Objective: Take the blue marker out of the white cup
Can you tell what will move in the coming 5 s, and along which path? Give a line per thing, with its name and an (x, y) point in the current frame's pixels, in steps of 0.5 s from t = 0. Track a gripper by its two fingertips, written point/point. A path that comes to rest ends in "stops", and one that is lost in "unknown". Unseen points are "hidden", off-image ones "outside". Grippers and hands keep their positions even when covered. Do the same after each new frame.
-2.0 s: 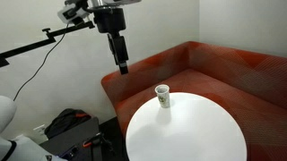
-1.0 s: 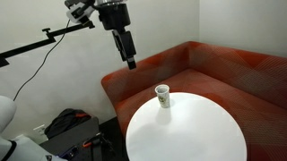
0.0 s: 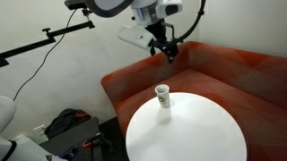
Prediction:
gripper: (171, 62)/(155, 55) (171, 58)/(152, 52) (170, 57)/(151, 52) (158, 54)/(140, 50) (155, 59)/(138, 59) (165, 68)/(148, 69) (166, 68)/(149, 69) (162, 71)/(147, 76) (162, 72)/(150, 80) (165, 75)/(154, 82) (162, 80)/(154, 86)

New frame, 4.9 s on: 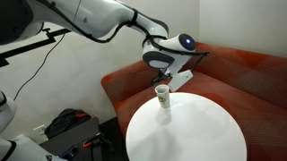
gripper: (162, 79)/(154, 85) (162, 82)/(155, 88) (164, 85)/(158, 90) (163, 85)/(159, 90) (163, 88)/(159, 91) (163, 87)/(160, 90) (164, 87)/(161, 90) (163, 88)/(160, 91) (163, 88)/(160, 91) stops

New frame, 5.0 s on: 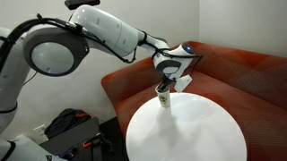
blue marker: (162, 98) (163, 97) (163, 97) (162, 90) (161, 82) (160, 78) (158, 75) (161, 82) (165, 93) (166, 100) (170, 103)
gripper: (162, 90)/(160, 92) (162, 90)/(160, 92) (163, 89)/(161, 90) (163, 83)/(161, 84) (162, 76)/(160, 77) (157, 69)/(155, 70) (155, 66)/(152, 68) (160, 73)/(157, 75) (167, 83)/(163, 84) (169, 92)/(165, 91) (170, 94)/(166, 93)

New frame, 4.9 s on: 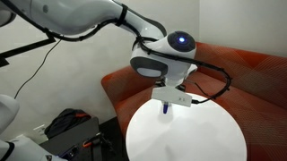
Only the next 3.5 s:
blue marker: (166, 102) (179, 106) (179, 113) (178, 120) (177, 124) (177, 127) (178, 131) (178, 131)
gripper: (170, 94)/(166, 93) (182, 97)/(178, 96) (185, 107)/(181, 105) (183, 112)/(179, 110) (183, 117)/(179, 114) (182, 121)/(179, 119) (187, 123)/(178, 116) (192, 116)/(177, 106)

